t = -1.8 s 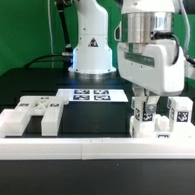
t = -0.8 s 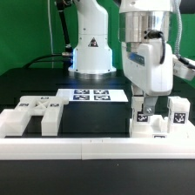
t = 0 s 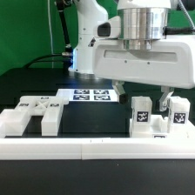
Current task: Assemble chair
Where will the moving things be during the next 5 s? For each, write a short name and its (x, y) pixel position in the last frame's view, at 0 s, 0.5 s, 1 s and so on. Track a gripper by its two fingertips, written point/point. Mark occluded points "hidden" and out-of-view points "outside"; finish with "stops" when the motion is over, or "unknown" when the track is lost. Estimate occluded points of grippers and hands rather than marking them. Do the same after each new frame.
white chair leg: (142, 115) (142, 115) (137, 114) (133, 113) stops
white chair leg: (179, 116) (179, 116) (174, 117) (170, 118) (169, 118) (169, 118) (169, 118) (169, 118) (169, 118) (172, 115) (170, 114)
white chair seat: (158, 130) (158, 130) (154, 130) (151, 130) stops
gripper: (125, 104)/(157, 109) (120, 106)/(155, 108) (126, 107)/(147, 108) (125, 107)/(140, 108) (124, 103)/(142, 104) (119, 96)/(152, 99) (119, 100)/(151, 103) (120, 115)/(151, 119) (117, 121)/(148, 126) (123, 123)/(141, 126) (125, 123)/(138, 125)

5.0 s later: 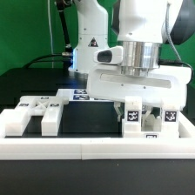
white chair leg: (133, 114) (125, 92) (118, 88) (106, 94) (94, 105) (91, 110) stops
white chair leg: (170, 114) (164, 89) (157, 83) (143, 89) (127, 102) (113, 116) (110, 119) stops
white chair seat: (150, 129) (144, 108) (138, 101) (128, 98) (121, 98) (117, 98) stops
gripper: (125, 123)/(138, 125) (119, 101)/(133, 103) (115, 95)/(128, 96) (106, 86)/(119, 88) (97, 85)/(109, 88) (93, 84)/(104, 87) (85, 85)/(109, 92) (77, 83)/(105, 90) (74, 82)/(102, 90) (65, 93)/(96, 95) (63, 98)/(95, 101)

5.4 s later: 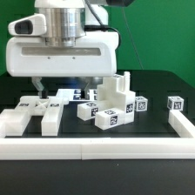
white chair backrest: (38, 112) (38, 112) (38, 112) (38, 112) (38, 112) (38, 112) (40, 112) (40, 111) (40, 108) (41, 93) (41, 87)
gripper: (45, 98)/(78, 98) (35, 99)/(68, 99) (31, 107)/(63, 107) (33, 112)/(64, 112) (34, 119)/(65, 119) (37, 123)/(67, 122) (44, 122)/(59, 122) (45, 122)/(58, 122) (44, 117)/(58, 117) (46, 97)/(59, 96) (47, 96)/(61, 95)

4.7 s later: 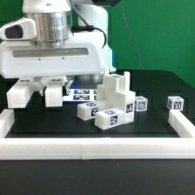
white chair backrest: (41, 87) (41, 87) (54, 70) (61, 69) (66, 62) (76, 56) (88, 53) (102, 53) (110, 54) (113, 55) (114, 57)
gripper: (47, 96)/(61, 95) (47, 95)/(61, 95) (61, 76)/(75, 76) (63, 77)/(76, 77) (64, 71)/(76, 71) (77, 59)/(89, 59) (81, 59)/(91, 60) (90, 59)/(97, 60) (102, 60)/(111, 62) (103, 62)/(113, 64) (107, 64)/(117, 66)

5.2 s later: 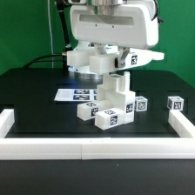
white chair leg: (90, 110) (90, 110) (90, 110) (90, 110) (90, 110) (91, 110) (91, 111) (90, 111) (89, 112) (87, 113) (88, 111)
white chair backrest: (115, 58) (117, 60) (119, 62) (121, 63) (121, 63) (122, 64) (122, 65) (122, 68) (120, 73) (118, 75) (119, 77)
gripper: (107, 65)/(117, 67) (112, 68)/(123, 70) (114, 69)/(124, 71) (113, 68)/(124, 71) (114, 69)/(125, 71) (115, 69)/(125, 71) (116, 71)/(126, 73) (116, 72)/(126, 75) (114, 80)/(125, 83) (114, 82)/(125, 84) (112, 82)/(127, 84)

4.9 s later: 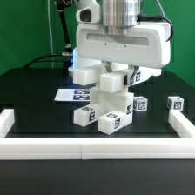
white chair leg: (87, 115) (92, 100) (93, 100) (93, 100) (93, 100) (92, 104) (90, 111) (89, 115) (88, 117) stops
white chair leg: (112, 122) (118, 105) (119, 105) (119, 105) (119, 105) (117, 110) (115, 118) (115, 122) (115, 123) stops
white chair seat: (112, 99) (120, 94) (120, 94) (120, 94) (120, 94) (118, 95) (115, 97) (113, 99) stops
white chair backrest: (116, 75) (126, 83) (126, 83) (126, 83) (126, 83) (124, 83) (119, 82) (117, 82) stops
gripper: (113, 82)/(125, 84) (107, 81)/(132, 85) (107, 81)/(133, 85) (112, 63)/(139, 66) (111, 61)/(136, 63) (107, 69)/(132, 72) (100, 74)/(125, 78) (98, 77)/(123, 80) (96, 79)/(122, 83) (94, 81)/(122, 84) (100, 67)/(129, 69)

